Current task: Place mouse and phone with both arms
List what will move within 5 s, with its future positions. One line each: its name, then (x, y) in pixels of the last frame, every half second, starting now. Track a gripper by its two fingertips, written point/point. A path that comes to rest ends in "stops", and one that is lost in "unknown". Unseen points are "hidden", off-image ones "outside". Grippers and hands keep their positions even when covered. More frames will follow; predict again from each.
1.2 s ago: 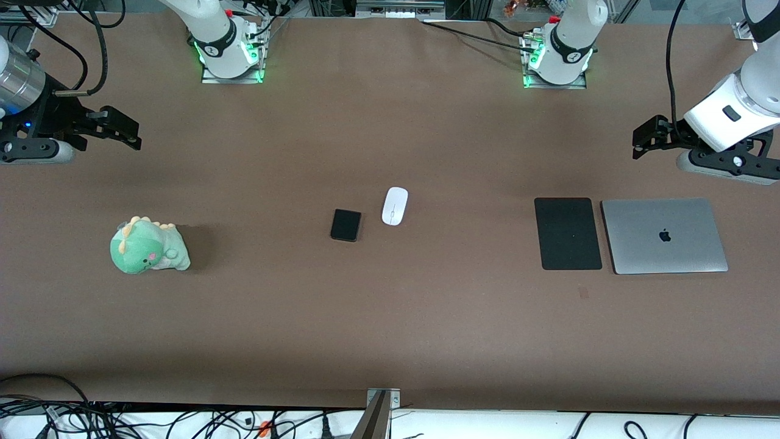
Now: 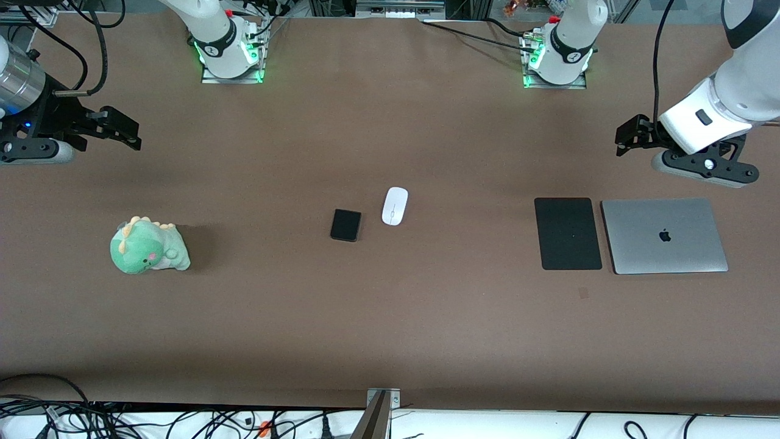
white computer mouse: (395, 206) (395, 206) (395, 206) (395, 206) (395, 206) (395, 206) (397, 208) (402, 213) hidden (585, 230) (574, 230)
robot's left gripper: (620, 152)/(669, 162) (604, 154)/(647, 164) (532, 180)/(568, 195) (446, 190)/(478, 208) (388, 192)/(418, 205) (381, 194)/(409, 205) (380, 199)/(405, 211) (400, 211)/(420, 218) (494, 229)/(519, 230) (580, 235)/(604, 237) (560, 232)/(581, 234)
robot's right gripper: (88, 146)/(137, 145) (88, 147)/(137, 146) (91, 148)/(141, 146) (93, 148)/(142, 146) (92, 148)/(142, 146) (93, 148)/(142, 146) (93, 149)/(142, 147) (120, 159)/(168, 156) (157, 171)/(201, 170) (248, 191)/(284, 197) (310, 207)/(341, 214)

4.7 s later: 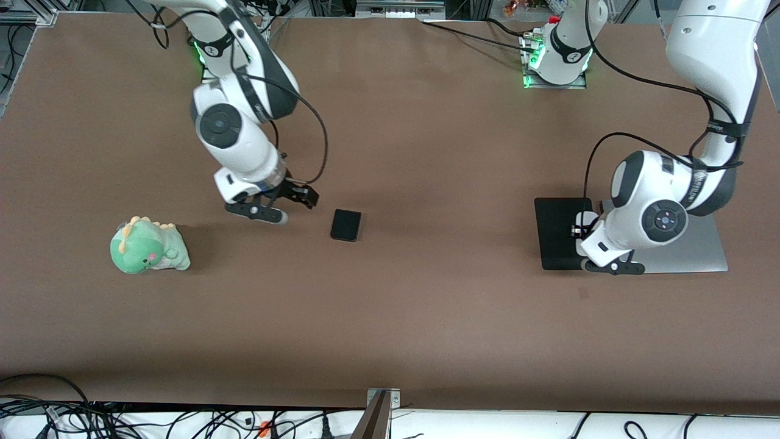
white computer mouse: (585, 230) (568, 230) stops
small black phone: (346, 226) (346, 226) (346, 226) (346, 226) (346, 226) (322, 228) (267, 236) (242, 241) stops
robot's left gripper: (574, 235)/(597, 236) (557, 230)/(578, 232) (560, 231)/(593, 233) (585, 232)/(626, 235) (622, 204)/(669, 213) (652, 174)/(704, 181) (640, 166)/(687, 170) (645, 170)/(693, 174) (645, 178)/(695, 183) stops
robot's right gripper: (275, 197)/(308, 205) (325, 208)/(355, 214) (325, 214)/(356, 219) (332, 219)/(362, 224) (335, 221)/(362, 225) (314, 229)/(340, 231) (245, 242)/(273, 239) (223, 243)/(250, 238) (222, 242)/(253, 238) (199, 224)/(235, 221) (148, 166)/(189, 163)

